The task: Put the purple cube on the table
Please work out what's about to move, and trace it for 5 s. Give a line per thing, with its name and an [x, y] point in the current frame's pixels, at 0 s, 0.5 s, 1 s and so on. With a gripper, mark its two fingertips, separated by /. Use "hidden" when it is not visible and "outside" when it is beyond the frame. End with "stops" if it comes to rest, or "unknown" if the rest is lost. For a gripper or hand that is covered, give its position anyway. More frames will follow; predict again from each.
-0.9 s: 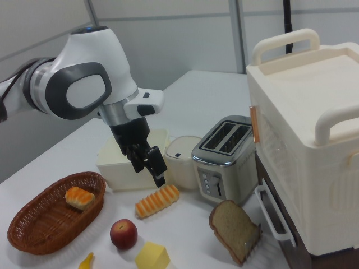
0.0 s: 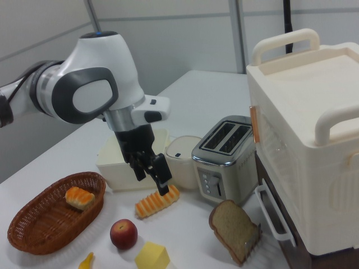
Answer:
purple cube: hidden hidden hidden hidden hidden hidden hidden hidden hidden [248, 268] [222, 249]
gripper: [164, 192]/[143, 179] outside/[215, 243] outside/[233, 268] outside outside outside outside outside outside outside [212, 225]/[199, 215]

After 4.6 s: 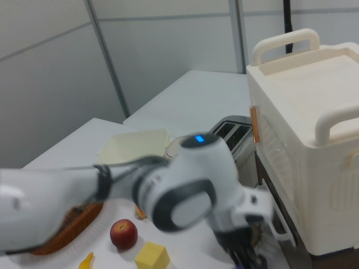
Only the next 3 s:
purple cube: [248, 268] [218, 245] [187, 222] [180, 217] [187, 224] stops
gripper: outside [206, 221]/[193, 211] [180, 210]/[168, 203] [183, 213]/[163, 201] [168, 195]/[149, 185] [146, 165]/[127, 157] [155, 168]/[137, 157]

